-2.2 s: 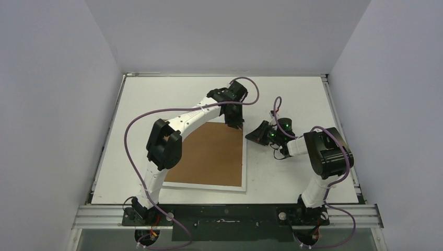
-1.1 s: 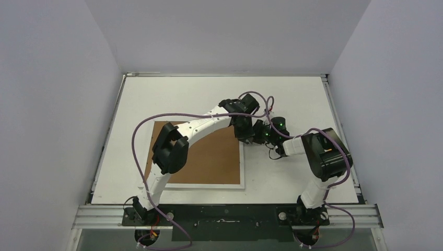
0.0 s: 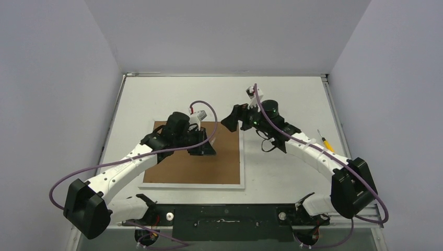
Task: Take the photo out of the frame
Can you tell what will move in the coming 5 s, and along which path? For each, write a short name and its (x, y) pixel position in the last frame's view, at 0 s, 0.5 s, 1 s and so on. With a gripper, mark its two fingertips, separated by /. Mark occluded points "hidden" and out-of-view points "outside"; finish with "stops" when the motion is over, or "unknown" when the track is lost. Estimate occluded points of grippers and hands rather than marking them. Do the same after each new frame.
white picture frame with brown backing: (195, 153) (195, 153) (195, 153) (195, 153) (195, 153) (195, 153) (195, 153) (206, 145) (213, 140) (207, 145) (202, 150)
thin metal screwdriver: (215, 153) (215, 154) (216, 156) (216, 152) (209, 150) (198, 152) (192, 153) (188, 151) (184, 149) (181, 148) (177, 147)
robot's left gripper: (214, 153)/(216, 153) (214, 157)/(216, 158) (214, 155)/(216, 156) (217, 152)/(219, 152) (210, 151)/(212, 151) (195, 153)/(197, 152) (190, 154)/(192, 153) (186, 152)/(188, 151) (185, 151)/(187, 150) (182, 151)/(184, 150) (176, 149)/(178, 147)
robot's right gripper: (222, 122)/(236, 117) (216, 140)/(226, 135) (222, 153)/(230, 148) (229, 148)/(239, 144) (236, 121)/(248, 119) (219, 117)/(227, 109) (221, 121)/(224, 117) (229, 119)/(232, 117) (261, 129)/(263, 129) (243, 151)/(255, 150) (230, 142)/(245, 137)

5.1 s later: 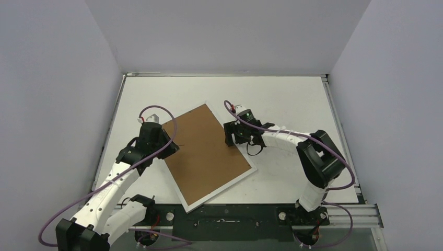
white picture frame with brown backing: (200, 151) (200, 150) (229, 142) (214, 144) (209, 145) stops
thin metal screwdriver: (176, 147) (175, 147) (178, 146) (193, 152) (209, 166) (221, 178) (221, 179) (216, 167) (211, 154) (213, 150) (212, 150)
robot's left gripper: (175, 149)/(178, 148) (174, 149)/(176, 148) (176, 149)/(179, 148) (199, 151)/(201, 150) (215, 169)/(217, 168) (218, 178)/(220, 178) (218, 180)/(220, 179) (215, 172)/(216, 171) (211, 156)/(212, 154) stops
robot's right gripper: (227, 141)/(241, 137) (227, 132)/(232, 131) (259, 132)/(264, 133) (236, 148)/(250, 148) (243, 168)/(251, 167) (238, 182)/(243, 182) (234, 180)/(241, 178) (227, 171)/(233, 163) (220, 164)/(227, 153) (217, 159)/(226, 144) (221, 152)/(222, 149)

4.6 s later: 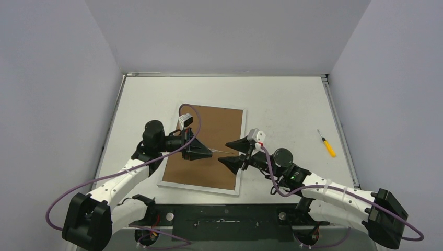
thin metal screwdriver: (215, 150) (211, 150) (206, 148) (205, 159) (206, 161) (207, 162) (207, 164) (207, 164) (209, 164) (213, 170) (217, 178)
robot's left gripper: (212, 154)/(212, 152) (212, 154)/(212, 153) (208, 156)/(209, 152) (204, 158)/(205, 159) (205, 161)/(205, 161) (205, 162)/(206, 162) (206, 162)/(206, 162) (206, 163)/(207, 162) (207, 163)/(207, 163) (210, 171)/(211, 170) (214, 179)/(216, 178)
robot's right gripper: (219, 157)/(226, 143) (220, 153)/(221, 151) (217, 151)/(217, 149) (213, 163)/(213, 162) (215, 161)/(215, 160) (216, 163)/(216, 163) (216, 165)/(216, 165) (217, 164)/(217, 164) (219, 164)/(218, 163) (233, 158)/(242, 157) (241, 178)/(247, 179)

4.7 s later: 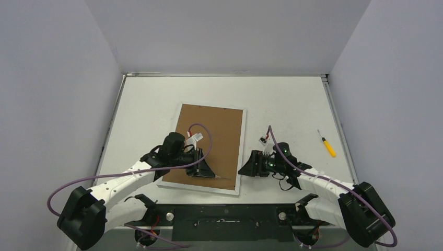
robot's right gripper: (239, 172)/(247, 172) (238, 181)/(242, 181) (236, 181)/(239, 182) stops

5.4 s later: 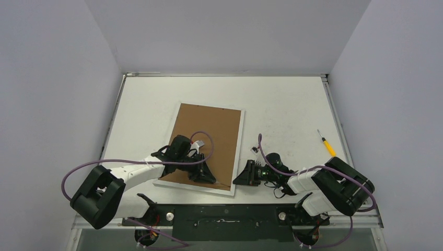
thin metal screwdriver: (217, 182) (218, 182) (220, 184) (223, 185) (217, 176) (188, 161) (183, 159) (182, 157) (180, 155) stops
robot's left gripper: (215, 182)/(216, 181) (216, 182)/(218, 181) (218, 183)/(221, 183) (223, 187)/(227, 187) (214, 170)/(217, 170) (187, 162)/(190, 161) (183, 163)/(185, 161) (181, 160)/(183, 159) (183, 156)/(186, 155) (177, 158)/(179, 157) (176, 159)/(178, 158)
robot's right gripper: (233, 182)/(235, 182) (233, 182)/(235, 182) (232, 183)/(234, 183) (230, 183)/(232, 183) (232, 167)/(240, 165) (225, 117)/(240, 109) (231, 114)/(240, 105) (233, 107)/(234, 105) (266, 114)/(275, 115) (233, 109)/(247, 106) (232, 105)/(238, 101)

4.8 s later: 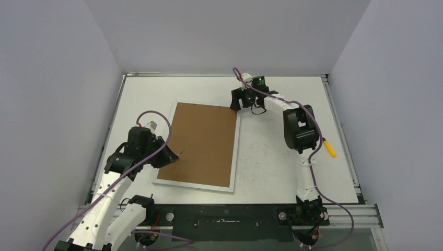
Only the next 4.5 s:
white picture frame with brown backing: (201, 144) (208, 138) (209, 134) (194, 138) (185, 140) (185, 142) (192, 147) (197, 150) stops
thin metal screwdriver: (177, 155) (179, 156) (184, 156) (188, 154) (191, 154) (195, 155) (208, 159) (222, 163) stops
robot's left gripper: (176, 159)/(178, 158) (176, 159)/(178, 158) (182, 159)/(184, 157) (189, 160)/(191, 159) (191, 158)/(194, 157) (192, 157)/(194, 157) (210, 161)/(212, 161) (220, 165)/(222, 164) stops
robot's right gripper: (231, 107)/(242, 102) (236, 104)/(239, 102) (259, 119)/(264, 119) (237, 160)/(250, 158) (232, 138)/(244, 137) (224, 143)/(229, 143) (239, 159)/(249, 159) (242, 159)/(255, 160) (241, 164)/(250, 165) (240, 162)/(248, 163)

